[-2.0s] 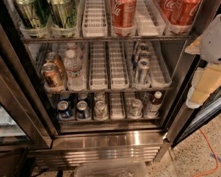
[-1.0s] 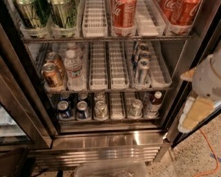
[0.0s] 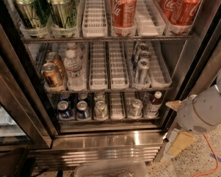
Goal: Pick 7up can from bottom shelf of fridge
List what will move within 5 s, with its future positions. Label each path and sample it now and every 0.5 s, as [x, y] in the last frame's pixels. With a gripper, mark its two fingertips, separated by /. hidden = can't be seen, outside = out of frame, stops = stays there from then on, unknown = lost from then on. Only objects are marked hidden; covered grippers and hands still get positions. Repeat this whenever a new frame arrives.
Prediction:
robot gripper: [166, 104]/[166, 156] [160, 112]/[158, 164] [154, 120]/[151, 169] [152, 120]/[149, 168] [151, 121]/[147, 167] [150, 121]/[145, 165] [149, 119]/[144, 163] [151, 120]/[141, 161] [152, 119]/[136, 156] [152, 118]/[132, 150] [153, 118]/[129, 148]

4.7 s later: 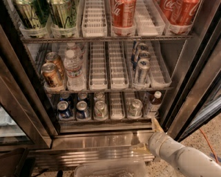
robot gripper: [153, 118]/[130, 148] [153, 118]/[129, 147] [152, 118]/[127, 147] [150, 117]/[124, 143] [149, 116]/[124, 139] [149, 115]/[124, 136] [149, 113]/[125, 132] [148, 110]/[124, 127] [147, 110]/[124, 123] [146, 109]/[126, 120] [144, 108]/[126, 118]

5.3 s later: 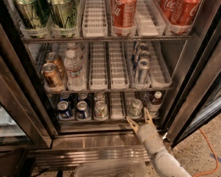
7up can: [135, 108] [135, 108] [135, 108] [135, 108] [135, 108] [136, 108] [136, 109] [136, 109] [136, 107] [135, 103] [135, 103]
robot gripper: [145, 108]/[127, 117] [144, 106]/[126, 115] [143, 105]/[125, 113] [143, 104]/[126, 111] [143, 104]/[126, 109] [143, 103]/[127, 107] [143, 104]/[128, 108] [143, 104]/[128, 108] [142, 102]/[127, 106] [142, 99]/[126, 103] [142, 98]/[126, 103]

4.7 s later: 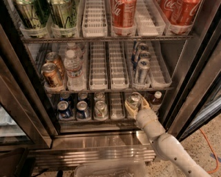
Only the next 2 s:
7up can: [135, 101] [135, 104] [134, 108] [131, 111] [124, 112]
robot gripper: [142, 97]/[125, 101] [141, 99]/[126, 104] [141, 103]/[125, 110] [138, 106]/[122, 117] [131, 106]/[114, 120]

